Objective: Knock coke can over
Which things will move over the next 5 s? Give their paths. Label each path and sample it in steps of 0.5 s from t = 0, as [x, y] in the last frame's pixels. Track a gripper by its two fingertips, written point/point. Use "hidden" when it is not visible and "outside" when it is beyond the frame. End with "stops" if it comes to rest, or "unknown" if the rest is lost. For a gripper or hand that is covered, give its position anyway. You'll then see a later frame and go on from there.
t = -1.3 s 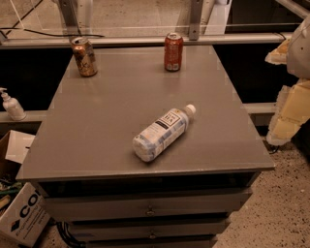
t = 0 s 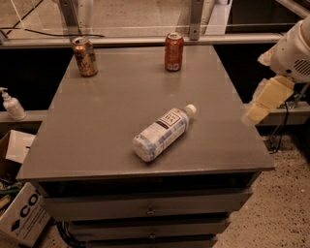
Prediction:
red coke can: [173, 52] [173, 52] [173, 52] [173, 52] [173, 52] [173, 52] [173, 52] [172, 51] [173, 52] [161, 55] [150, 58]
robot gripper: [247, 121]/[260, 59] [232, 108]/[250, 54] [217, 95]/[241, 48] [200, 86]/[224, 46] [182, 79]/[205, 46] [169, 75]/[192, 46] [160, 70]/[183, 44] [158, 67]/[179, 41] [160, 64]/[180, 37] [163, 68]/[178, 40] [165, 71]/[176, 43]

